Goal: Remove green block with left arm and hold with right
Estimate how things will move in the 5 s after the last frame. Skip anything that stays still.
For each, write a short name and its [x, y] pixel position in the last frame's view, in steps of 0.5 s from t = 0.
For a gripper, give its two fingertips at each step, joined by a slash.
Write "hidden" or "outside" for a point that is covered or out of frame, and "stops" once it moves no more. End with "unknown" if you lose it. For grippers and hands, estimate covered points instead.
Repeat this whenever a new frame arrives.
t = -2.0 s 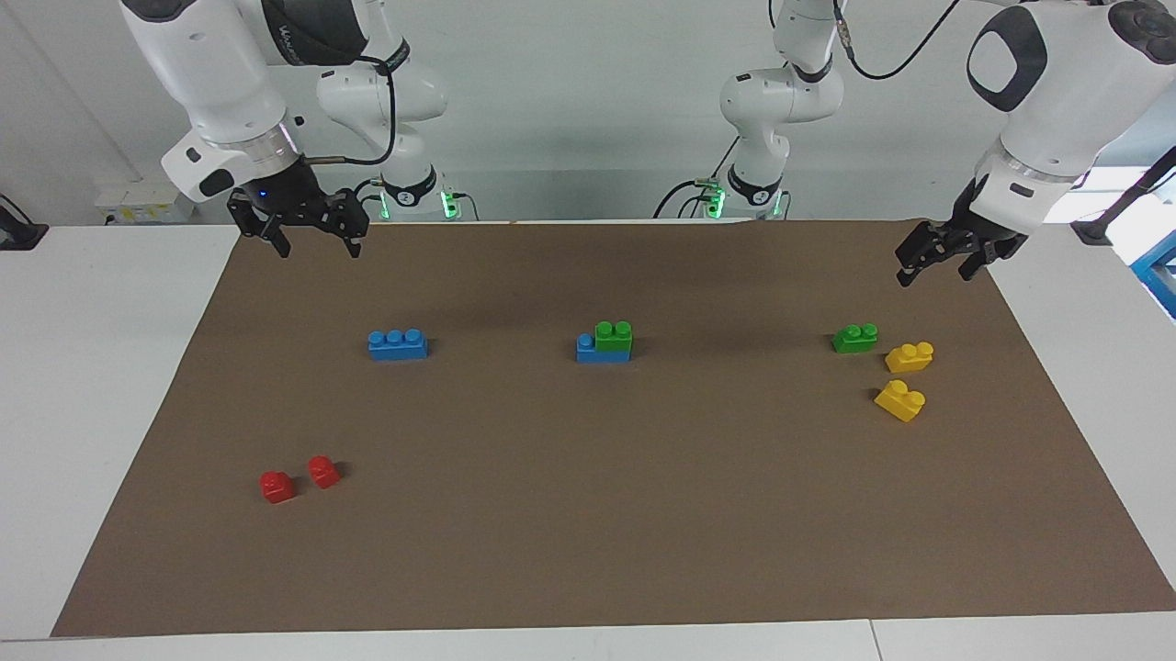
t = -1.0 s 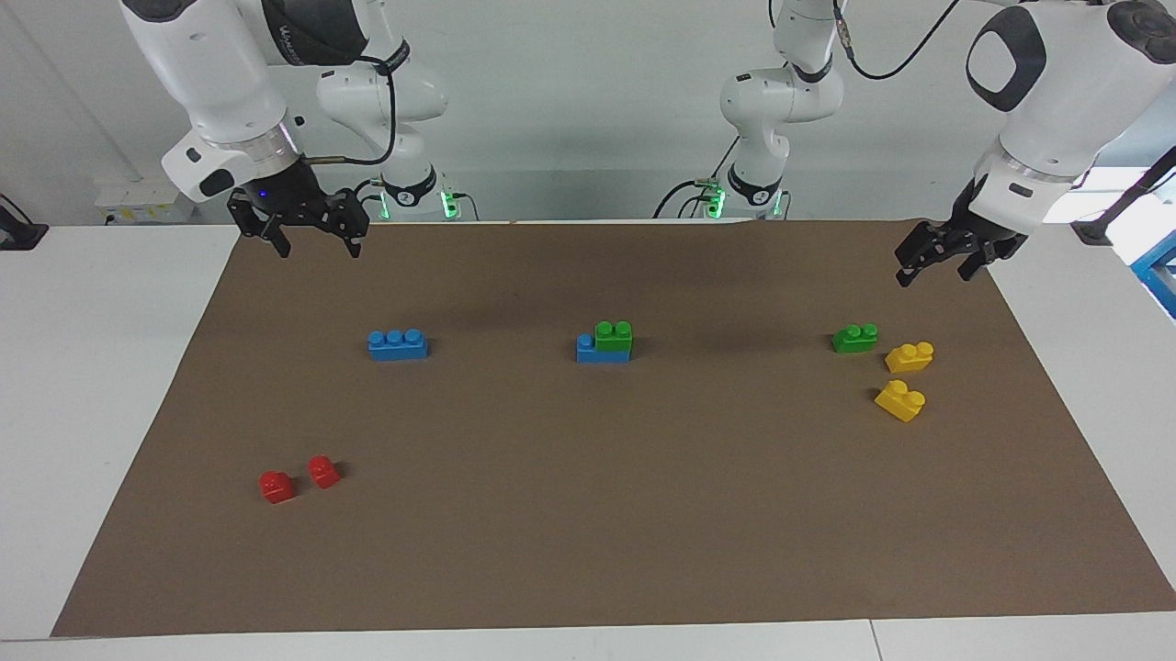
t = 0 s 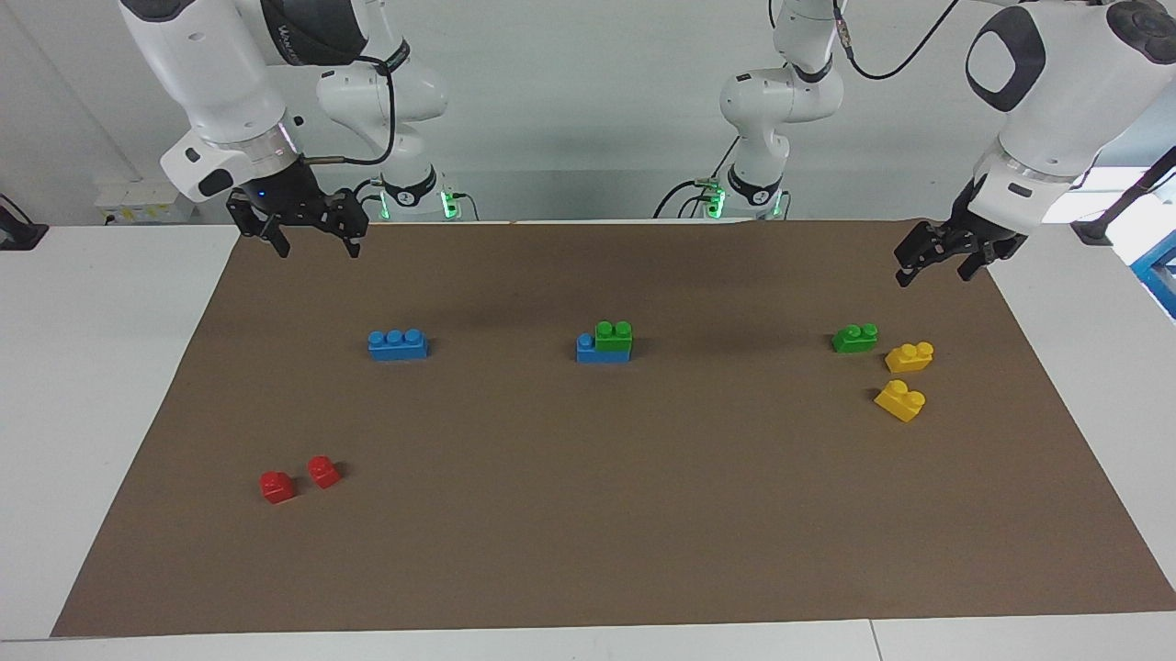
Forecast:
robot's left gripper: [907, 281]/[964, 275] [904, 284]/[957, 273] [871, 300]/[895, 263] [877, 312]/[864, 265] [868, 320]/[843, 274] [799, 312]/[777, 267] [720, 300]/[699, 259] [665, 306]/[648, 266] [641, 320]/[625, 281] [631, 324]/[616, 285] [632, 332]/[616, 294]
robot's right gripper: [288, 252]/[353, 253] [294, 251]/[357, 257] [358, 249]/[403, 267] [422, 246]/[441, 282] [459, 277]/[465, 320] [518, 291]/[520, 335] [545, 303]/[546, 347] [564, 307]/[568, 350] [576, 317]/[579, 358] [579, 322]/[582, 363] [583, 326]/[586, 366]

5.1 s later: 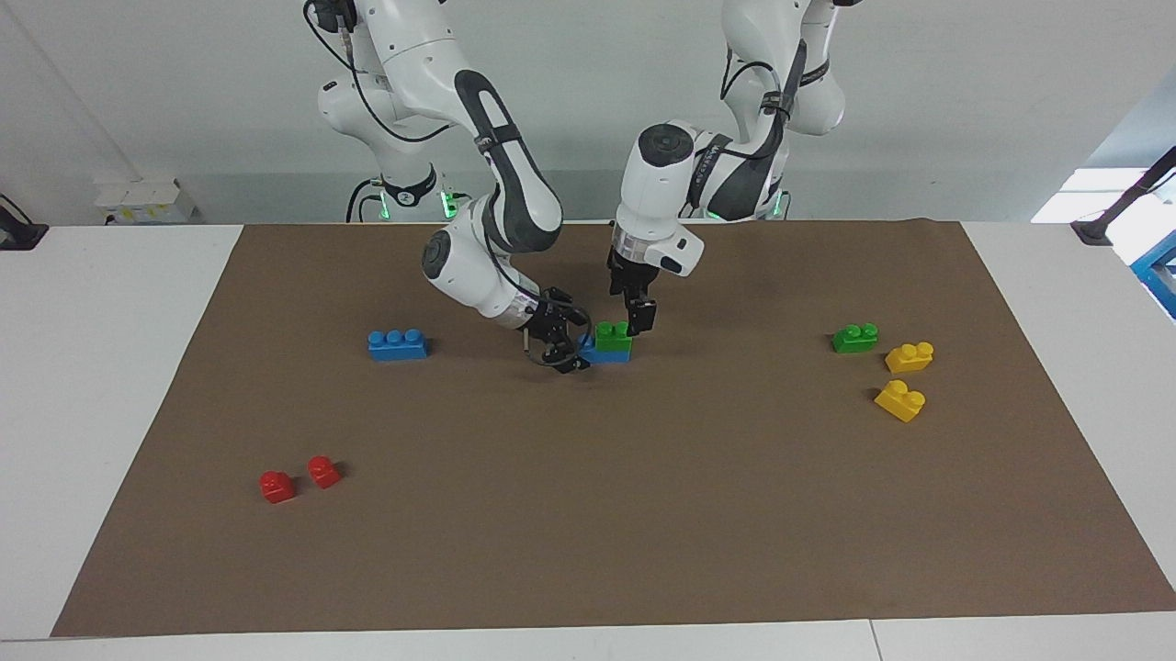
green block: [614, 336] [612, 336] [610, 334] [610, 334] [609, 334] [609, 333] [620, 323] [659, 308] [712, 322] [792, 334] [836, 363]
blue block: [603, 349] [602, 349] [601, 347] [601, 347] [602, 347] [603, 347] [606, 349] [604, 347] [603, 347] [571, 350] [409, 371]
robot's left gripper: [632, 335]/[615, 297] [630, 347]/[613, 309] [628, 354]/[612, 317] [628, 355]/[612, 317] [623, 348]/[617, 332] [622, 347]/[617, 333] [635, 335]/[628, 320] [680, 319]/[673, 305] [767, 344]/[762, 328] [841, 356]/[838, 339] [856, 383]/[854, 367]
robot's right gripper: [584, 326]/[587, 365] [588, 333]/[590, 362] [590, 341]/[592, 355] [590, 341]/[592, 356] [589, 342]/[591, 357] [589, 343]/[591, 357] [591, 343]/[592, 357] [590, 343]/[592, 358] [587, 345]/[588, 359] [483, 350]/[485, 367] [381, 370]/[380, 386]

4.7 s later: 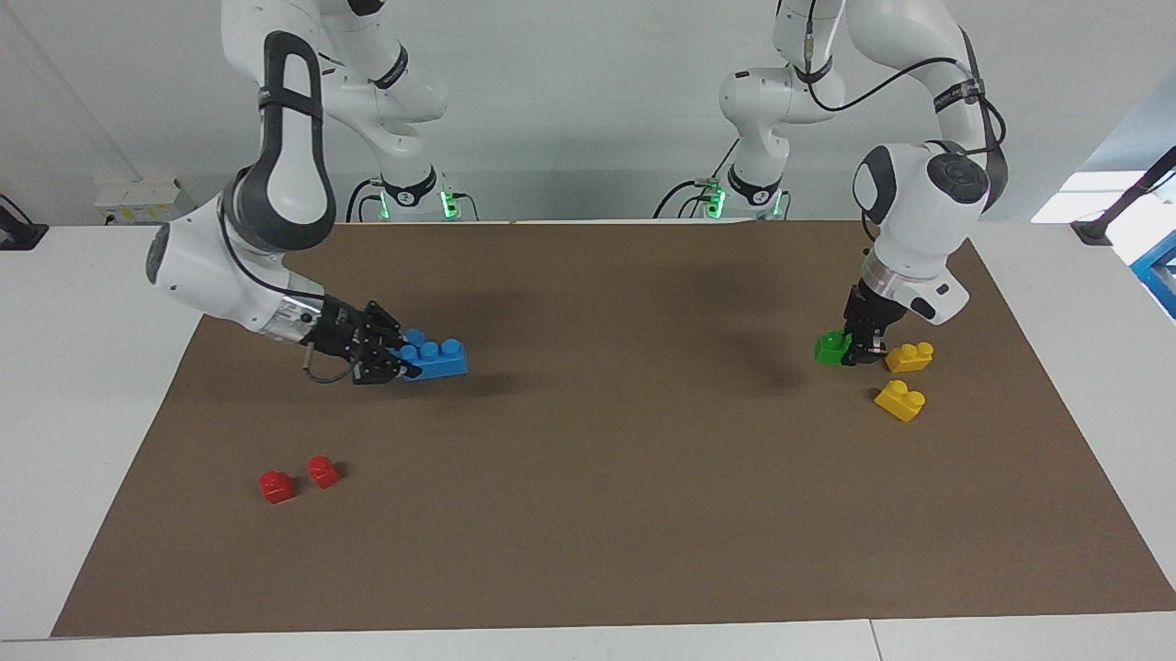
green block: [834, 347] [837, 371] [835, 384] [832, 391] stops
blue block: [434, 360] [396, 377] [389, 384] [394, 387] stops
robot's left gripper: [850, 364]/[847, 348] [854, 388]/[853, 373] [847, 407]/[847, 391] [844, 410]/[845, 395] [842, 414]/[846, 390] [859, 421]/[865, 383] [884, 423]/[896, 387] [905, 391]/[939, 364] [913, 350]/[965, 338] [929, 284]/[988, 275] [931, 252]/[995, 248]
robot's right gripper: [420, 356]/[419, 373] [374, 376]/[374, 392] [380, 384]/[380, 400] [384, 384]/[383, 400] [386, 374]/[386, 400] [362, 319]/[363, 362] [333, 264]/[336, 306] [311, 239]/[316, 280] [290, 234]/[308, 268] [267, 236]/[305, 258] [276, 240]/[332, 246]

